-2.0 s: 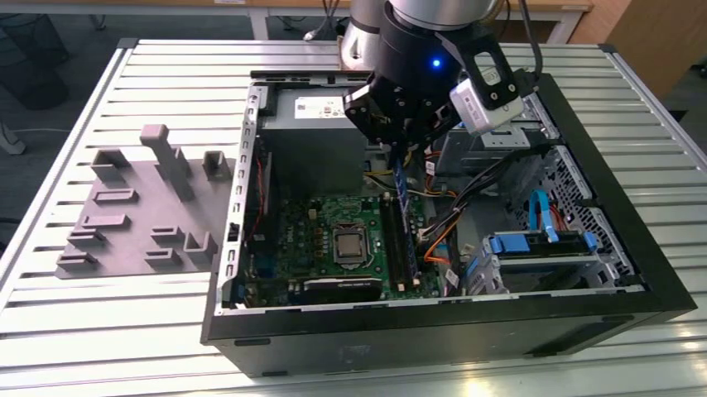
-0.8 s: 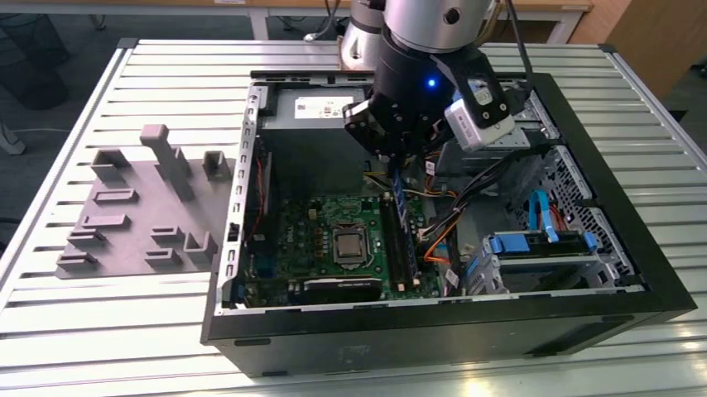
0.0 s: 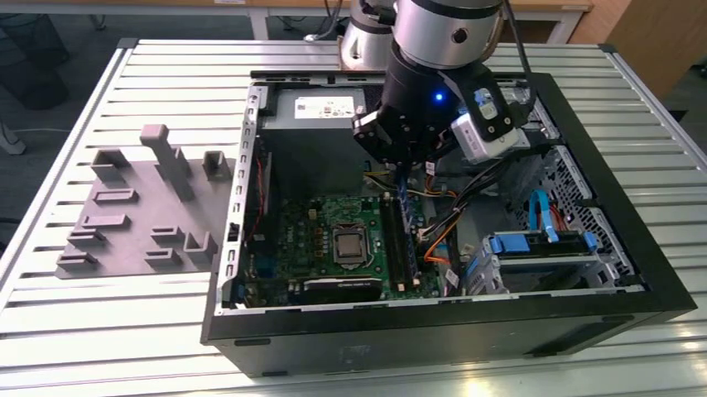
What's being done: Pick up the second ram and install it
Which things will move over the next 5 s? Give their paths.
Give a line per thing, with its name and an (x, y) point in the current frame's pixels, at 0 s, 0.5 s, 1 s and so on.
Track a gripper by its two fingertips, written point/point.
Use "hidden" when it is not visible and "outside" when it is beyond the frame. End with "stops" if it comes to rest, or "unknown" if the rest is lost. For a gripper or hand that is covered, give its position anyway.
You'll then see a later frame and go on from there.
blue RAM stick: (405, 210) (404, 212) (403, 215) (401, 217) (400, 220) (399, 222) (398, 224) (397, 226) (396, 229) stops
gripper: (397, 179)/(394, 179) (398, 182)/(395, 183) (397, 185)/(394, 185) (394, 190)/(391, 190) (393, 194)/(390, 194) (392, 198)/(389, 198) (391, 202)/(388, 202) (390, 203)/(388, 203) (389, 205)/(386, 205) (388, 209)/(385, 209) (387, 213)/(384, 213)

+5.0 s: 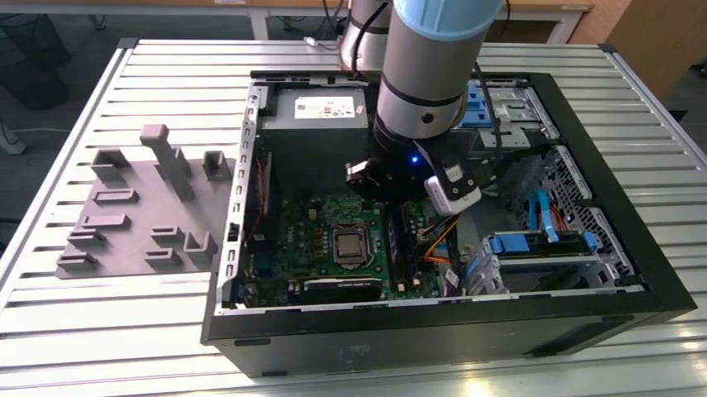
gripper: (387, 213)/(384, 213) (387, 216)/(384, 216) (387, 216)/(384, 216) (387, 223)/(385, 223) (388, 227)/(385, 227) stops

